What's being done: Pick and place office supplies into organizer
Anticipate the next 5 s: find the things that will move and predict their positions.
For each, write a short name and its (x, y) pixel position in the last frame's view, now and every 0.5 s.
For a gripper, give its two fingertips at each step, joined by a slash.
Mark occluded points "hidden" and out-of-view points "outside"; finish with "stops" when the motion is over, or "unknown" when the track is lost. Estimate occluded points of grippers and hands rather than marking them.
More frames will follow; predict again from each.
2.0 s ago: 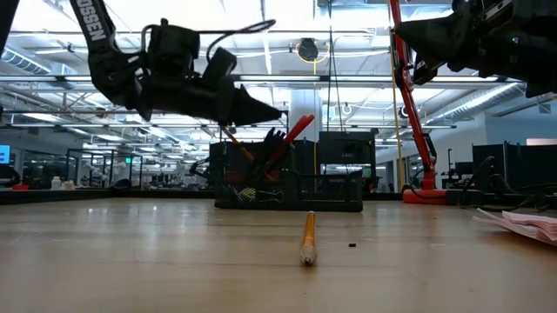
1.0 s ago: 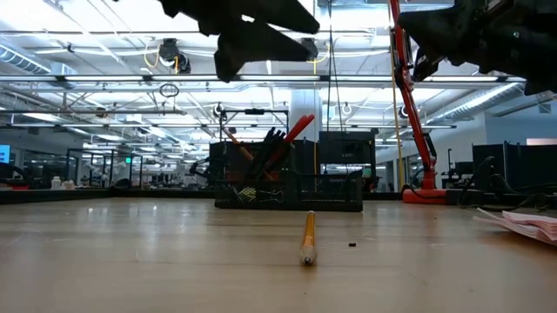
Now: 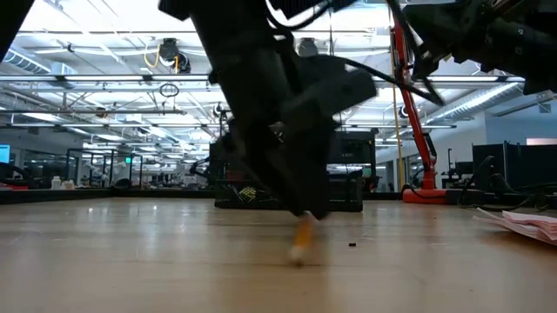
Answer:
yellow pencil: (303, 236) (241, 234) (158, 228) (155, 227) (156, 225) (167, 222) (177, 218) (183, 217) (217, 200) (269, 111) (285, 66)
robot's left gripper: (298, 206)/(317, 208) (255, 233)/(261, 246) (225, 219)/(213, 236) (274, 167)/(292, 167) (261, 187)/(280, 189) (246, 214)/(262, 221) (243, 234)/(242, 238) (240, 236)/(240, 238) (272, 206)/(272, 208) (343, 84)/(344, 85) outside

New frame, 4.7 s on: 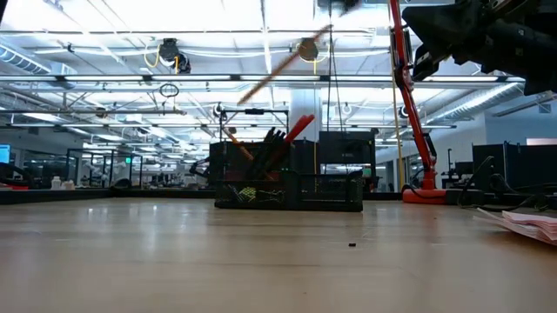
yellow pencil: (290, 60) (282, 69) (272, 83) (257, 112) (257, 121) (263, 142) (267, 145) stops
robot's left gripper: (351, 10)/(351, 9) outside (288, 44)/(288, 44) (270, 73)/(270, 72) (268, 84)/(269, 83) (278, 122)/(278, 121) (279, 123)/(280, 121) (279, 69)/(280, 63) (186, 11)/(185, 10) (187, 87)/(185, 87) (221, 138)/(219, 138)
robot's right gripper: (402, 12)/(402, 13) (402, 14)/(402, 15) (401, 15)/(401, 16) (397, 19)/(397, 19) (399, 13)/(398, 13) (399, 12)/(399, 12) (399, 12)/(399, 12) (399, 14)/(399, 14) (397, 26)/(396, 26) (396, 27)/(396, 27) (394, 44)/(394, 44)

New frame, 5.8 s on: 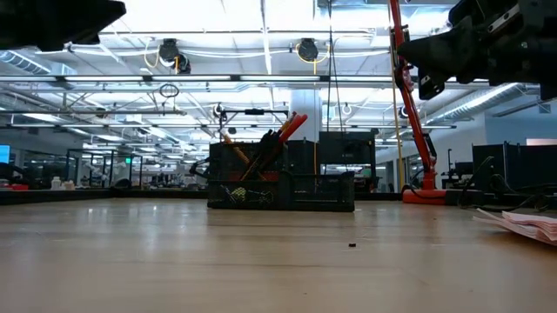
robot's left gripper: (123, 4)/(122, 4) (155, 34)/(155, 34) (172, 60)/(171, 60) (170, 108)/(169, 108) (161, 45)/(160, 45) (145, 4)/(144, 4) outside (136, 21)/(135, 21) (143, 34)/(143, 33) (143, 41)/(142, 41) (143, 44)/(142, 43)
robot's right gripper: (397, 49)/(396, 49) (396, 56)/(396, 56) (401, 63)/(401, 64) (405, 59)/(405, 59) (402, 59)/(402, 59) (409, 58)/(408, 58) (419, 37)/(418, 38) (422, 65)/(420, 67) (448, 53)/(407, 94) (522, 150)/(455, 183) outside/(486, 250)

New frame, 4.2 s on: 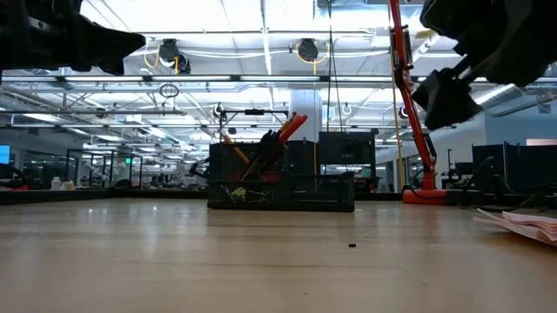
robot's left gripper: (143, 40)/(143, 40) (143, 42)/(142, 42) (143, 44)/(142, 43) (143, 45)/(142, 44) (143, 51)/(142, 50) (143, 52)/(142, 51) (142, 53)/(142, 52) (142, 53)/(141, 52) (140, 69)/(139, 69) stops
robot's right gripper: (486, 80)/(426, 124) (547, 210)/(472, 227) outside/(504, 266) outside/(509, 281) (521, 176)/(466, 183) outside/(479, 91) outside outside/(474, 106) outside/(500, 182) outside/(468, 190) outside/(468, 235)

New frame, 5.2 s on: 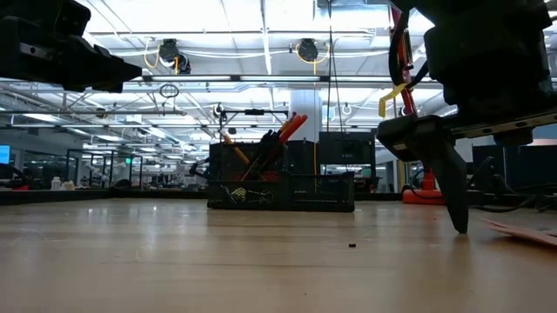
pink sticky note pad: (533, 234) (533, 234) (523, 219) (471, 152) (410, 144) (350, 136) (330, 148) (320, 161) (318, 165) (316, 168) (315, 181)
robot's right gripper: outside/(470, 238) (544, 256)/(493, 252) (506, 226)/(504, 226) (407, 103)/(407, 103) (335, 107)/(335, 107) (343, 115)/(343, 115) (345, 136)/(345, 136) (333, 151)/(333, 151) (333, 145)/(333, 145) (335, 154)/(335, 154) (329, 176)/(329, 176)

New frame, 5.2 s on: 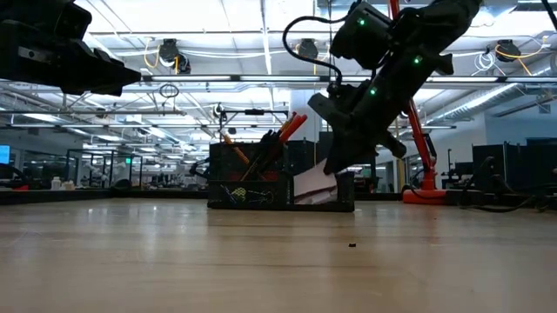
yellow pencil: (269, 148) (269, 148) (269, 148) (269, 148) (269, 148) (269, 148) (269, 148) (273, 147) (280, 147) (284, 146) (284, 146)
pink sticky note pad: (315, 185) (315, 199) (315, 199) (315, 199) (315, 199) (315, 199) (315, 199) (323, 199) (337, 200) (345, 200) (345, 200)
black mesh desk organizer: (280, 182) (280, 182) (280, 182) (280, 182) (280, 182) (280, 182) (280, 182) (288, 182) (300, 182) (308, 183) (309, 183)
robot's left gripper: (138, 77)/(138, 77) (138, 77)/(137, 77) (138, 77)/(137, 77) (142, 74)/(141, 74) (173, 114)/(173, 114) (213, 146)/(213, 146) (236, 168)/(237, 168) (250, 175)/(250, 175) (251, 178)/(251, 178) (251, 178)/(251, 178) (214, 106)/(214, 106)
robot's right gripper: (326, 173)/(326, 173) (320, 172)/(331, 176) (319, 146)/(328, 150) (329, 44)/(329, 44) (352, 65)/(352, 65) (351, 63)/(351, 63) (350, 63)/(350, 63) (352, 75)/(352, 75) (353, 77)/(353, 77) (353, 76)/(353, 76) (372, 66)/(372, 66)

